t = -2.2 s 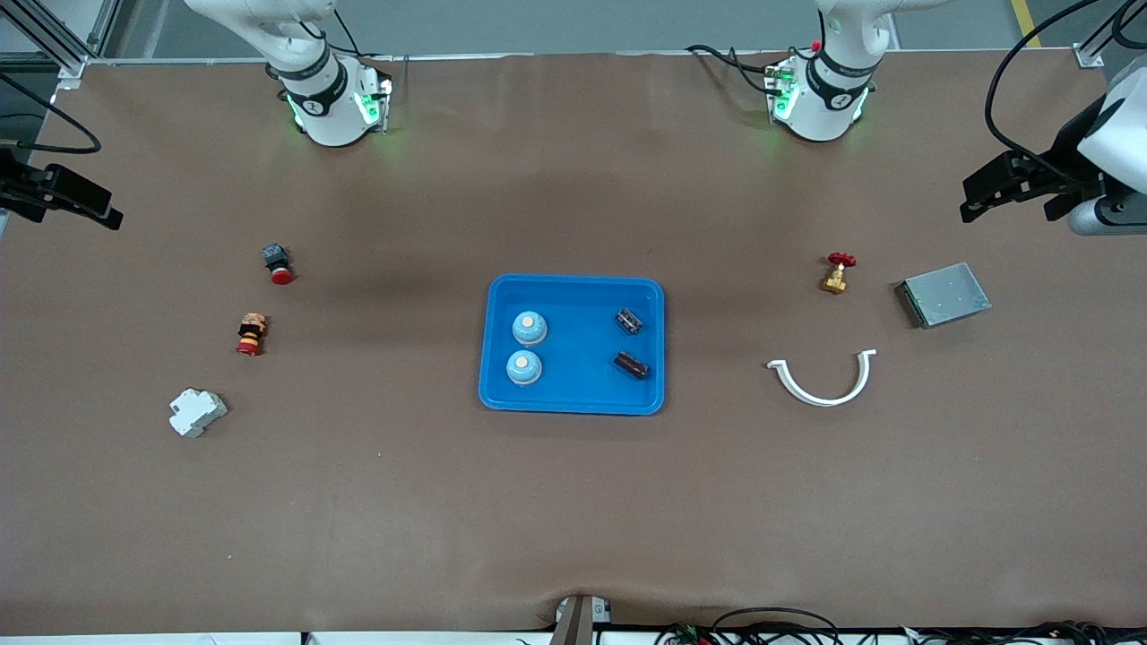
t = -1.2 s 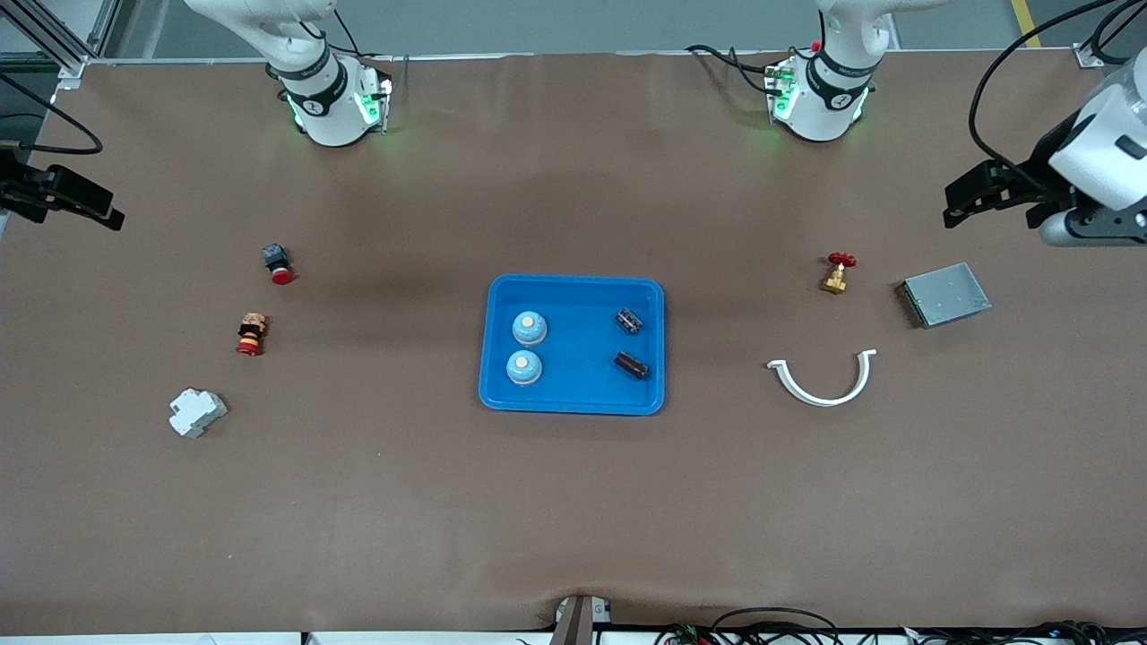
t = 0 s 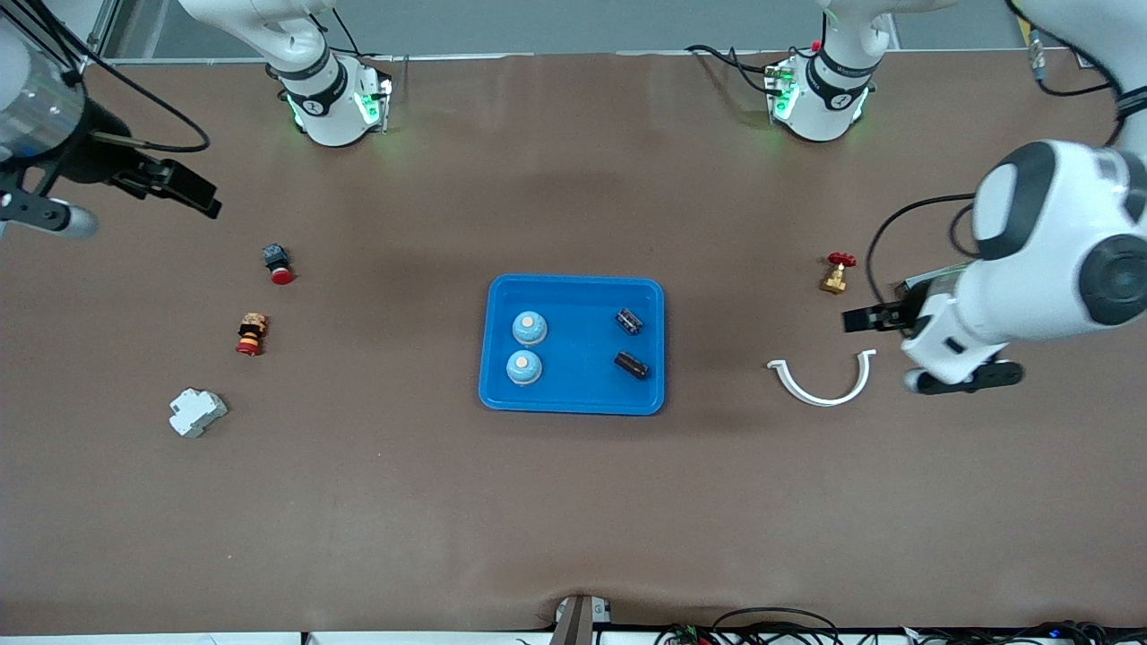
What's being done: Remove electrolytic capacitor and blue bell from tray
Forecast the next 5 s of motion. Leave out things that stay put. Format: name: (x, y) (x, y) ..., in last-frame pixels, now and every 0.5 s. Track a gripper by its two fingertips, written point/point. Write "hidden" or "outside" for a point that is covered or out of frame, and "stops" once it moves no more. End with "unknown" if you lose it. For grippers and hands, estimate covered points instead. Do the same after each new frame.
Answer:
black electrolytic capacitor: (629, 321) (629, 321) (629, 321) hidden hidden hidden (649, 344) (754, 358) (842, 365) (847, 373) (839, 375)
robot's left gripper: (847, 324)/(907, 316) (725, 337)/(777, 318) (666, 335)/(709, 308) (638, 333)/(676, 306) (616, 330)/(643, 309) (624, 328)/(637, 317) (645, 341)/(659, 330) (751, 357)/(766, 344) (840, 362)/(855, 350) (848, 365)/(862, 354) (838, 366)/(851, 355)
robot's right gripper: (154, 193)/(219, 211) (236, 173)/(299, 198) (320, 188)/(381, 211) (391, 225)/(451, 242) (441, 241)/(501, 251) (459, 268)/(516, 272) (474, 282)/(530, 284) (486, 299)/(539, 301) (496, 307)/(546, 309) (504, 311)/(552, 311) (509, 316)/(555, 316)

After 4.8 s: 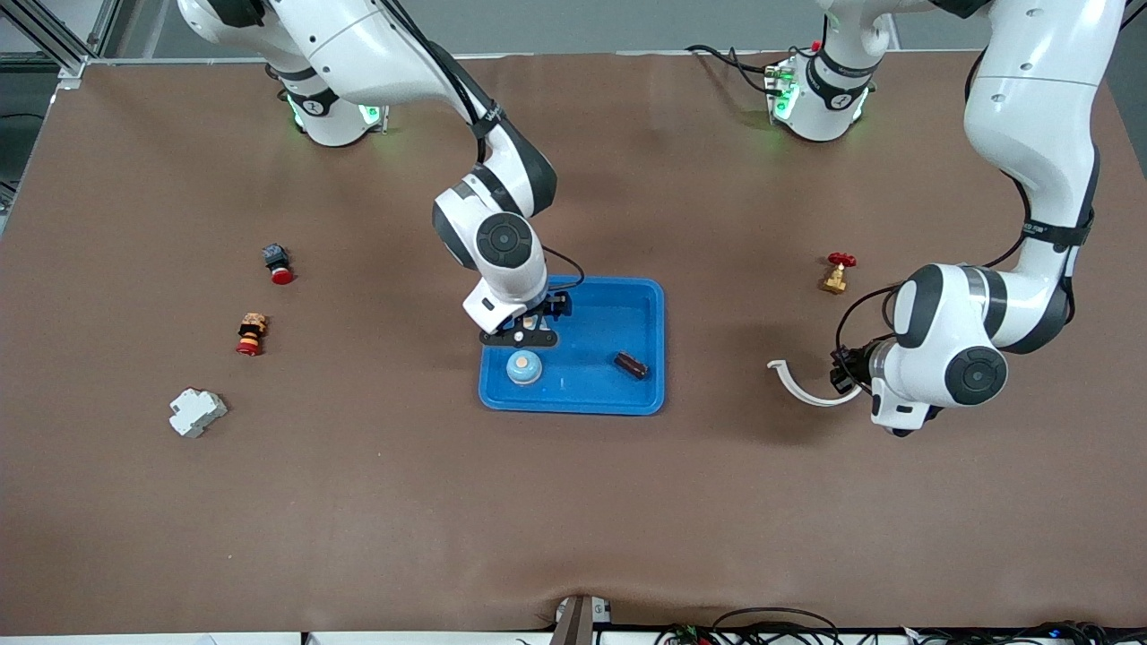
light blue bell: (529, 328) (529, 328) hidden hidden hidden hidden hidden hidden hidden (276, 334) (285, 339)
black electrolytic capacitor: (842, 376) (833, 373) (827, 364) stops
robot's left gripper: (841, 366)/(855, 355) (831, 364)/(845, 353) (822, 367)/(845, 350) (821, 385)/(860, 355) (751, 382)/(789, 348) (690, 383)/(728, 349) (636, 382)/(667, 352) (617, 373)/(638, 352) (621, 374)/(640, 353) (627, 372)/(640, 357) (626, 376)/(636, 365)
robot's right gripper: (507, 314)/(554, 315) (509, 317)/(555, 318) (509, 322)/(554, 322) (507, 323)/(551, 324) (513, 325)/(545, 326) (507, 322)/(539, 323) (472, 318)/(507, 320) (359, 330)/(397, 324) (275, 326)/(310, 314) (260, 333)/(292, 320) (269, 337)/(301, 325)

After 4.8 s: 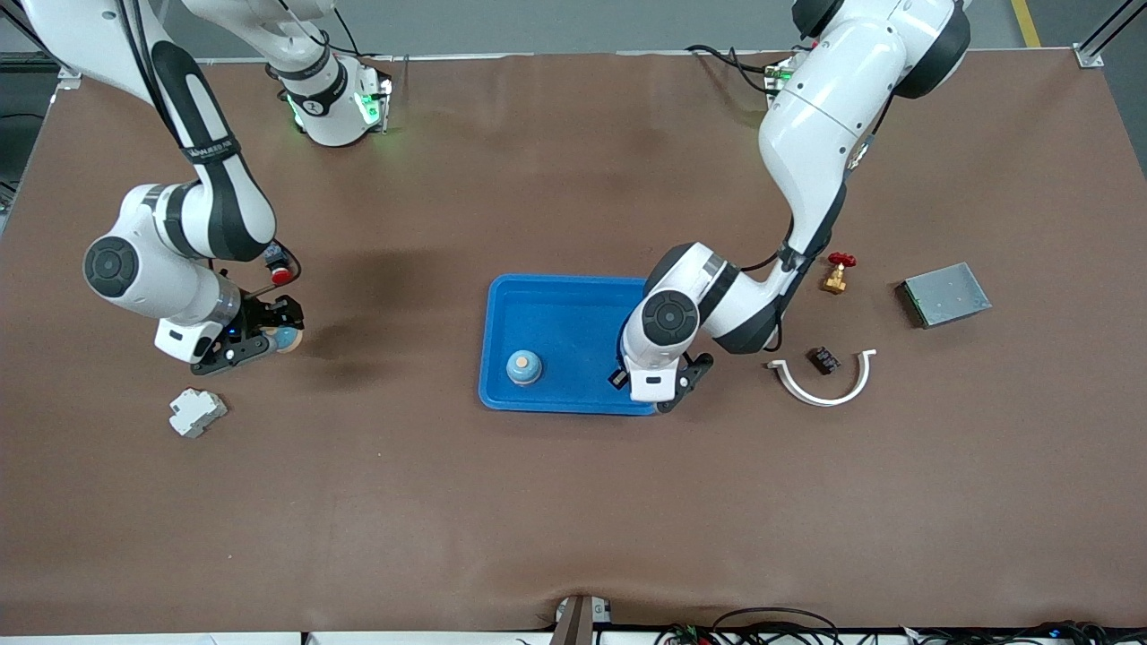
light blue bell: (283, 337) (288, 343) (292, 348) (294, 351) stops
dark brown electrolytic capacitor: hidden hidden (676, 409) (774, 425) (823, 430) (869, 435) (860, 436) (852, 437) stops
robot's left gripper: (628, 371)/(638, 361) (628, 385)/(638, 374) (677, 410)/(688, 398) (773, 428)/(786, 418) (841, 433)/(855, 425) (870, 437)/(884, 430) (857, 440)/(870, 433) (849, 441)/(870, 431) (856, 451)/(901, 428) (918, 430)/(971, 404) (978, 381)/(1044, 356)
robot's right gripper: (267, 337)/(299, 325) (267, 342)/(299, 329) (274, 351)/(305, 337) (274, 355)/(305, 340) (277, 360)/(308, 345) (278, 363)/(309, 348) (269, 365)/(311, 345) (253, 353)/(299, 334) (275, 338)/(326, 327) (347, 323)/(399, 329) (396, 326)/(445, 342)

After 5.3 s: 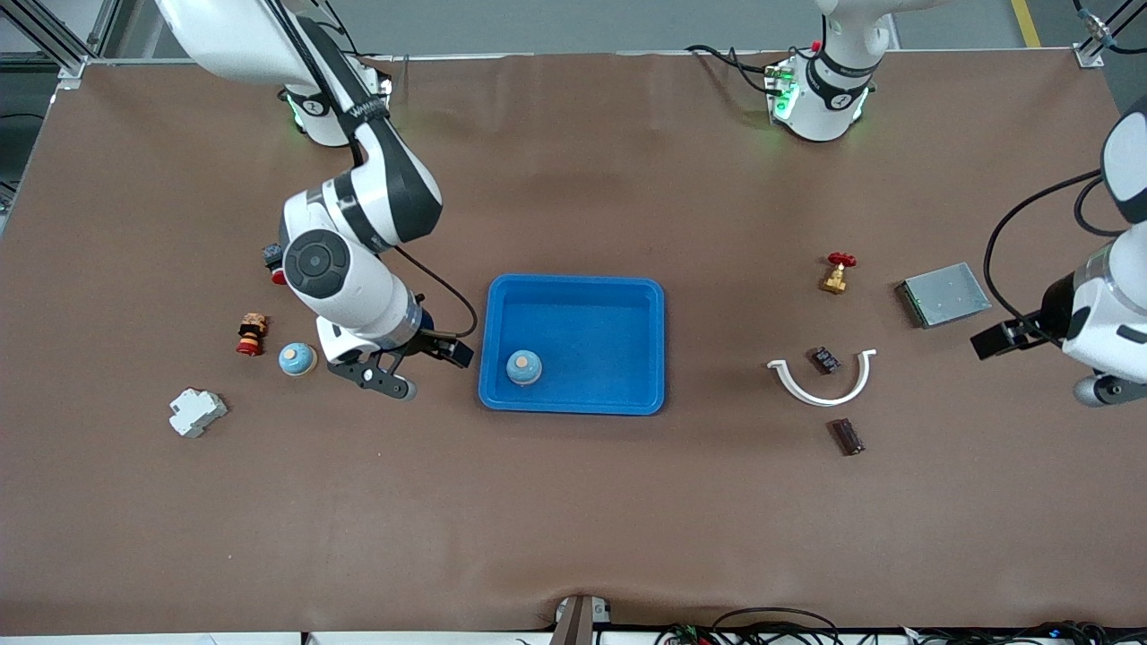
light blue bell: (523, 367) (523, 367) (523, 367) (523, 367) (523, 367) (523, 367) (523, 367) (522, 366) (451, 361) (352, 351) (311, 351)
robot's left gripper: (985, 351)/(1056, 331) (998, 280)/(1074, 262) (997, 245)/(1072, 227) (992, 233)/(1068, 215) (1001, 225)/(1078, 207) (992, 225)/(1069, 209) (982, 224)/(1059, 215) (982, 227)/(1060, 218) (984, 226)/(1062, 218) (979, 226)/(1056, 218) (978, 229)/(1054, 222)
robot's right gripper: (415, 344)/(462, 361) (444, 363)/(489, 378) (474, 360)/(520, 372) (487, 361)/(533, 372) (494, 363)/(539, 372) (504, 363)/(549, 371) (510, 367)/(540, 373) (505, 367)/(536, 373) (444, 356)/(480, 360) (333, 352)/(370, 350) (292, 346)/(325, 343)

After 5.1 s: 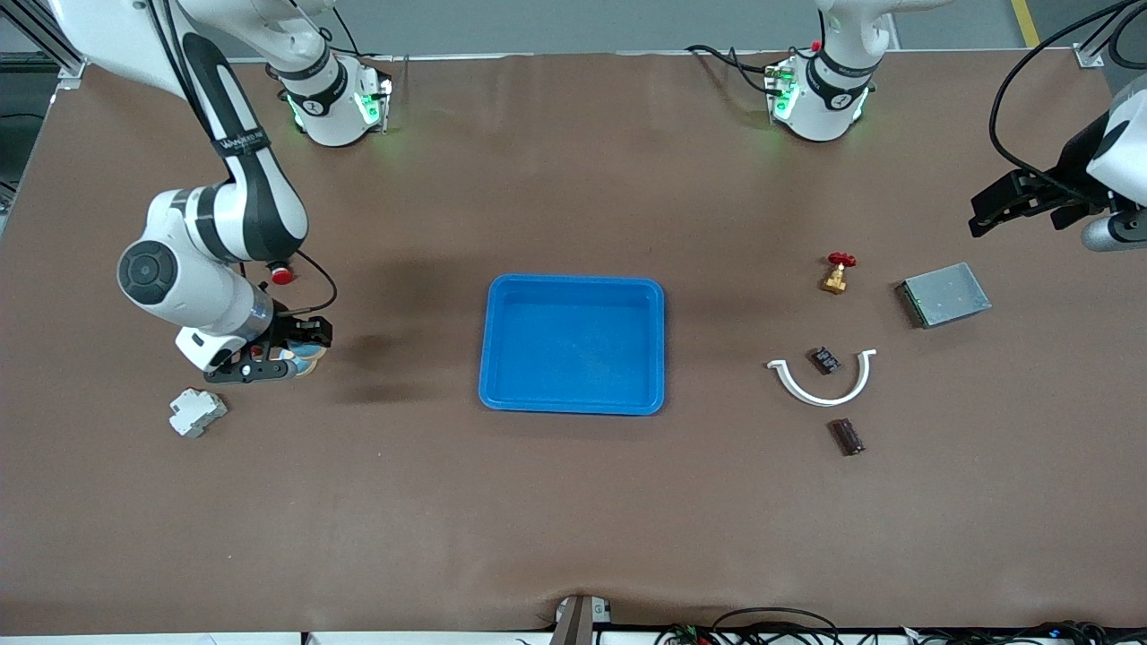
light blue bell: (306, 351) (326, 350) (335, 355) (344, 357) stops
robot's right gripper: (294, 345)/(327, 342) (314, 348)/(345, 345) (322, 358)/(353, 354) (329, 361)/(360, 357) (339, 361)/(369, 357) (337, 363)/(371, 358) (318, 353)/(365, 346) (275, 324)/(330, 314) (188, 287)/(253, 277) (94, 271)/(164, 270) (63, 278)/(134, 280)

